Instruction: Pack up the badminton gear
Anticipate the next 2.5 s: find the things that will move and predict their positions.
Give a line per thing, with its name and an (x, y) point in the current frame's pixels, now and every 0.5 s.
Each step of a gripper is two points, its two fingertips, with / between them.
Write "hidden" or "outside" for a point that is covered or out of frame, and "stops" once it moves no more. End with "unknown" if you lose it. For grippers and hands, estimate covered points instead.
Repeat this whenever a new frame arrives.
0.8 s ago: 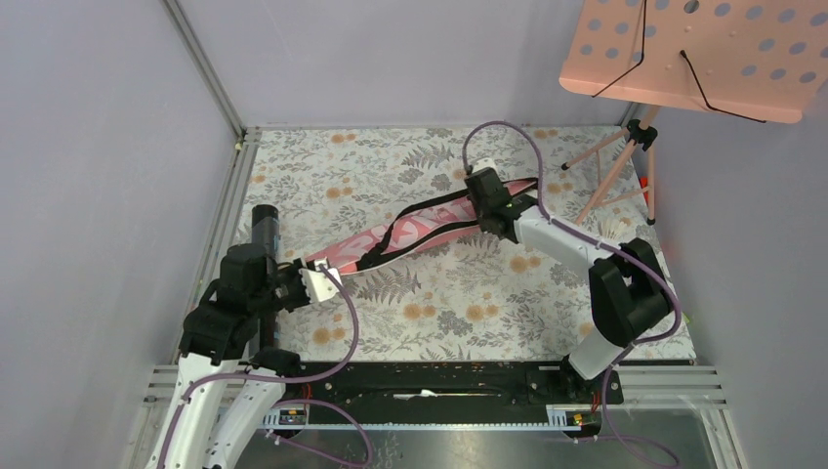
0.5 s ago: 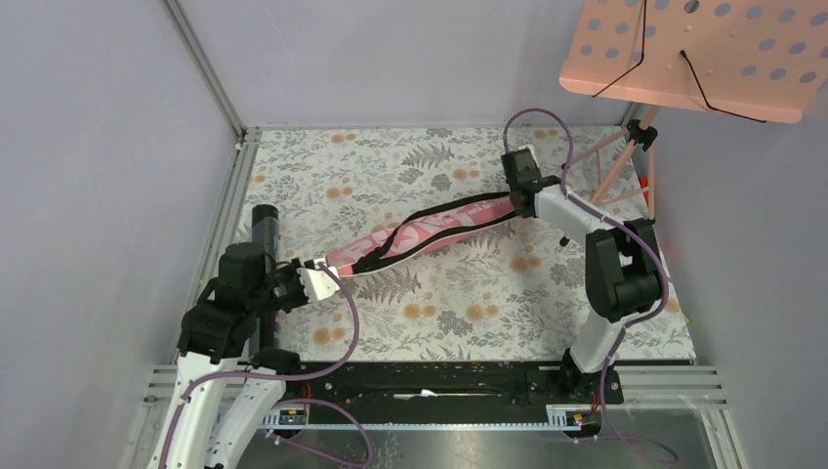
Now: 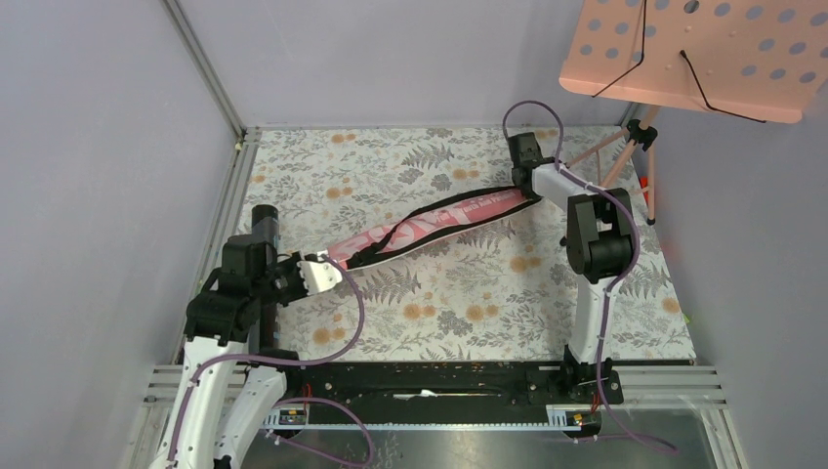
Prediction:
pink racket bag: (418, 231) (406, 225) (404, 249) (404, 258) stops
robot's left gripper: (311, 269)/(313, 274) (312, 269)/(314, 274) (305, 267)/(318, 309) (303, 212)/(338, 239) (335, 116)/(367, 100) (316, 223)/(352, 208)
robot's right gripper: (550, 192)/(550, 192) (538, 182)/(538, 182) (530, 187)/(549, 170) (470, 194)/(492, 167) (468, 211)/(502, 204) (514, 247)/(549, 250)

